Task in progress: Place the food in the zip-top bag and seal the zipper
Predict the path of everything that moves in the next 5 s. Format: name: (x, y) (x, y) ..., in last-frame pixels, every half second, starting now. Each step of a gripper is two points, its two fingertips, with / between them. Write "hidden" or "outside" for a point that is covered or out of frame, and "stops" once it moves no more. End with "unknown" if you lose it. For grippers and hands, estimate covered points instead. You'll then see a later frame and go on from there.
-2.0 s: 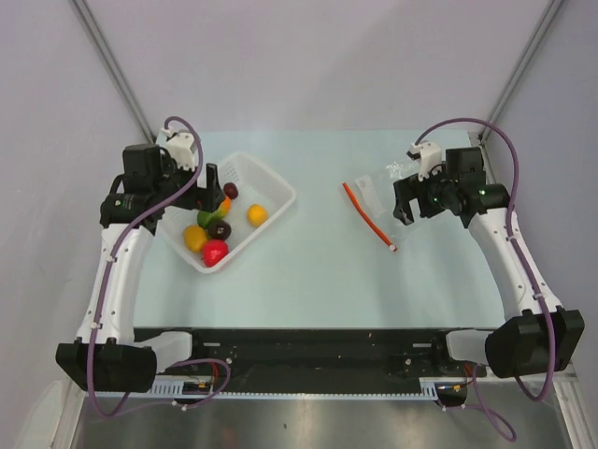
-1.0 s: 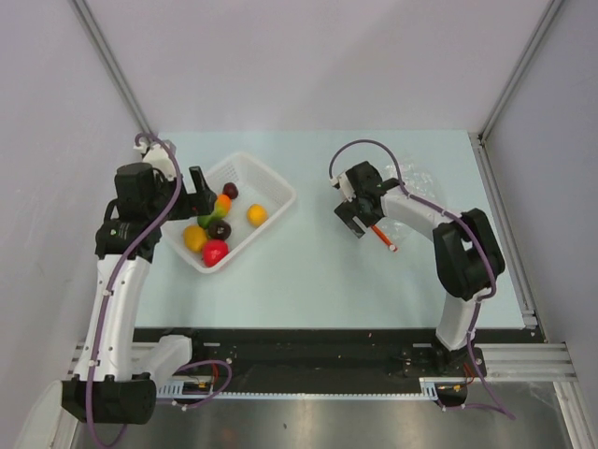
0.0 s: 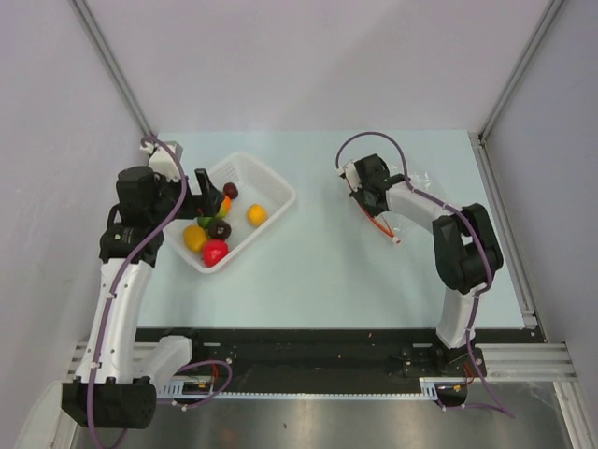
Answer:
clear zip-top bag with orange zipper: (396, 200) (369, 189) (349, 194) (336, 200) (331, 214) (321, 223) stops
green and orange mango: (215, 210) (215, 210) hidden hidden (215, 210) (215, 210) (215, 210) (215, 210) (215, 211) (215, 211) (226, 197)
robot's left gripper: (191, 195)/(223, 194) (227, 194)/(255, 195) (305, 191)/(328, 194) (311, 198)/(315, 198) (289, 212)/(289, 212) (280, 219)/(281, 220) (232, 188)/(257, 197) (200, 192)/(222, 202) (214, 201)/(232, 212) (214, 201)/(233, 214) (221, 186)/(238, 197)
robot's right gripper: (375, 209)/(375, 209) (356, 188)/(356, 188) (337, 196)/(337, 196) (338, 197)/(338, 197) (359, 207)/(359, 207) (347, 223)/(347, 223) stops

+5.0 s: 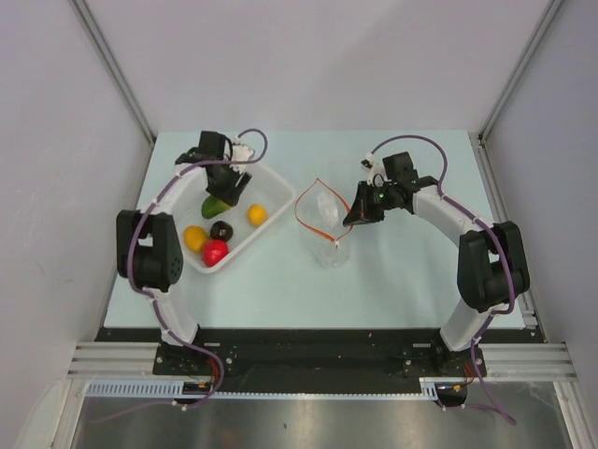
green and orange mango: (220, 201) (300, 167) (336, 219) (315, 234) (317, 236) (317, 236) (317, 236) (318, 243) stops
dark purple round fruit: (221, 231) (221, 231) hidden (221, 231) (221, 231) (221, 226) (309, 188) (312, 214) stops
small yellow-orange round fruit: (257, 215) (257, 215) hidden (257, 215) (257, 215) (257, 215) (257, 215) (257, 215) (257, 215) (258, 215) (268, 190)
robot's left gripper: (219, 192)/(236, 203) (316, 161)/(328, 183) (334, 204)/(345, 227) (257, 168)/(280, 189) (211, 218)/(235, 230) (215, 225)/(229, 232) (300, 176)/(312, 191) (306, 199)/(325, 219) (239, 192)/(263, 202) (244, 216)/(263, 223) (249, 198)/(261, 204)

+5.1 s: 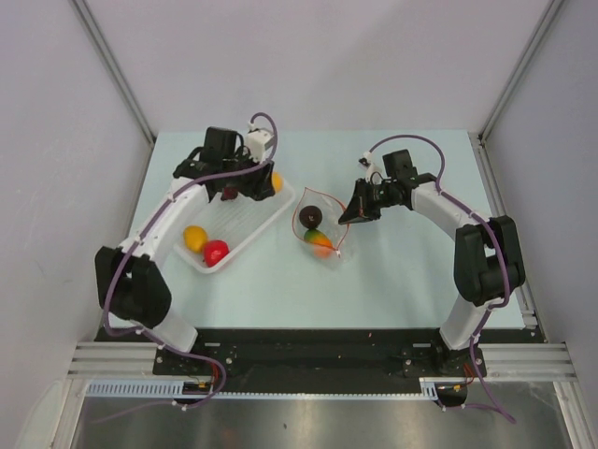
small yellow-orange round fruit: (271, 182) (332, 214) (305, 229) stops
yellow lemon: (195, 239) hidden (195, 239) (195, 238) (195, 235) (218, 208) (318, 205) (324, 235) stops
robot's left gripper: (262, 185)/(274, 193) (315, 200)/(330, 219) (238, 190)/(261, 207) (185, 220)/(208, 233) (189, 230)/(210, 241) (216, 183)/(233, 193) (330, 184)/(340, 201) (308, 201)/(326, 222) (239, 208)/(262, 218) (292, 242)/(299, 247) (293, 235)/(293, 235)

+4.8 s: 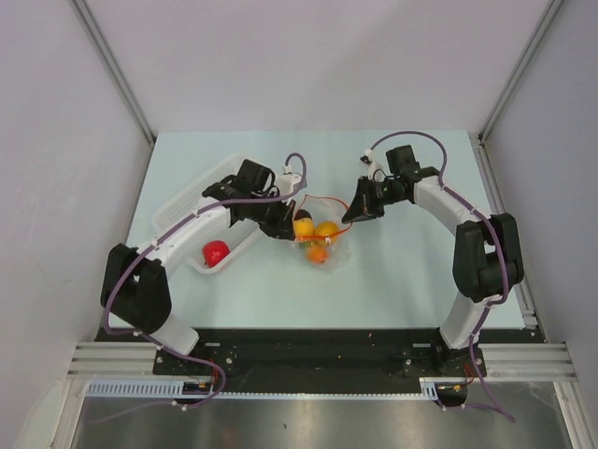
green and orange mango: (315, 250) (312, 254) (323, 266) stops
dark purple round fruit: (303, 220) (309, 227) (314, 229) (313, 229) (312, 228) (312, 228) (312, 228) hidden hidden hidden hidden
small yellow-orange round fruit: (303, 228) (302, 239) (312, 245) (310, 239) (309, 237) (309, 237) (309, 237) (306, 238) stops
red apple: (215, 253) (215, 253) (215, 253) (215, 253) (213, 248) (225, 180) (302, 177) (317, 215) stops
robot's left gripper: (295, 238)/(295, 238) (292, 216)/(292, 216) (268, 207)/(284, 224) (205, 233)/(229, 244) (205, 246)/(226, 257) (217, 174)/(238, 185) (310, 153)/(327, 174) (315, 188)/(333, 209) (244, 141)/(272, 155) (224, 180)/(249, 188) (226, 185)/(248, 195)
robot's right gripper: (343, 221)/(343, 221) (348, 202)/(348, 202) (345, 210)/(345, 210) (343, 212)/(343, 212) stops

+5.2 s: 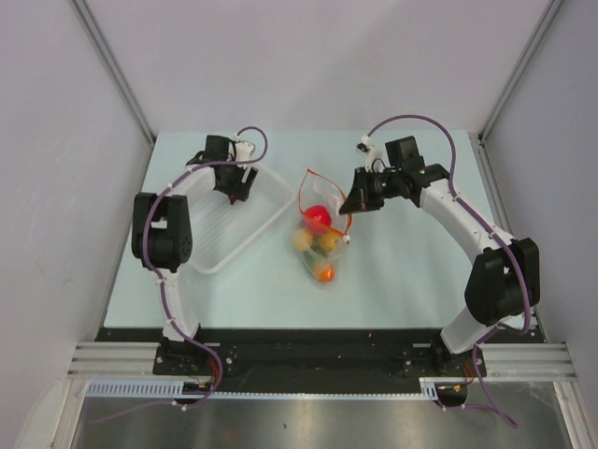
clear zip-top bag with orange zipper: (321, 228) (321, 228) (317, 230) (318, 233) (317, 234) (316, 236) (319, 240) (325, 244) stops
green and orange mango: (320, 268) (320, 268) (320, 269) (320, 270) (320, 271) (320, 273) (328, 273) (345, 274) stops
small yellow-orange round fruit: (302, 239) (302, 239) (300, 240) (301, 240) hidden hidden hidden (309, 262) stops
red apple: (318, 219) (318, 219) (315, 220) (316, 223) (317, 225) (315, 222) (312, 227) (306, 237) stops
small dark red fruit: (234, 195) (237, 191) (290, 159) (312, 249) (313, 254) hidden hidden (329, 265) stops
robot's left gripper: (227, 187)/(248, 197) (233, 185)/(246, 191) (285, 151)/(296, 167) (319, 196)/(330, 225) (333, 226)/(331, 257) (325, 245)/(321, 267) (337, 257)/(337, 257) (346, 245)/(346, 245) (348, 246)/(348, 246) (349, 248)/(349, 248) (347, 242)/(350, 250)
robot's right gripper: (341, 211)/(341, 211) (341, 212)/(341, 212) (334, 217)/(334, 217) (334, 220)/(334, 220) (333, 225)/(333, 225) (327, 230)/(327, 230) (317, 213)/(323, 208) (382, 212)/(399, 200) (358, 259)/(370, 232) (356, 242)/(362, 229) (356, 235)/(356, 235)

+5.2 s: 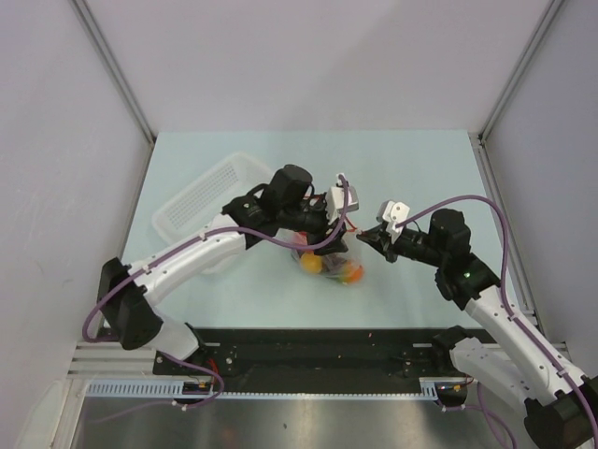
clear zip-top bag with orange zipper: (327, 244) (326, 245) (326, 245) (326, 245) (339, 246) (354, 244) (358, 228) (360, 212) (357, 226) (352, 248) (349, 250)
green and orange mango: (349, 272) (349, 273) (349, 274) (349, 274) (361, 272) (375, 268) (377, 255) (383, 229) (384, 225) (377, 235) (377, 235)
dark purple round fruit: (301, 253) (301, 253) (301, 253) (301, 253) (311, 253) (323, 253) (325, 242) hidden hidden (336, 224) (336, 224)
small yellow-orange round fruit: (311, 263) (311, 263) (311, 263) (311, 263) (323, 263) (338, 262) (341, 248) (347, 226) (350, 229) (347, 244) (347, 244)
yellow lemon: (332, 247) (332, 247) (332, 247) (331, 247) (341, 246) (353, 244) (355, 230) (361, 210) (360, 212) (353, 225) (353, 225)
red apple: (306, 238) (306, 238) (306, 239) (306, 239) (317, 238) (330, 236) (333, 224) (337, 207) (337, 226) (332, 252) (332, 253)
small dark red fruit: (333, 263) (332, 263) (332, 264) (332, 265) (344, 264) (360, 262) (363, 248) (368, 225) (370, 232) (367, 252) (367, 252)
robot's left gripper: (343, 230)/(348, 249) (349, 217)/(348, 241) (362, 225)/(359, 239) (358, 235)/(358, 238) (345, 228)/(344, 231) (312, 211)/(312, 214) (298, 194)/(298, 196) (310, 159)/(310, 160) (297, 243)/(298, 245) (292, 271)/(295, 287) (266, 183)/(286, 205)
robot's right gripper: (357, 235)/(357, 235) (357, 236)/(357, 236) (355, 239)/(355, 239) (356, 239)/(356, 239) (368, 235)/(368, 235) (394, 225)/(394, 225) (403, 219)/(403, 219) (413, 179)/(413, 179) (384, 268)/(384, 268) (387, 311)/(390, 279) (383, 249)/(403, 218)

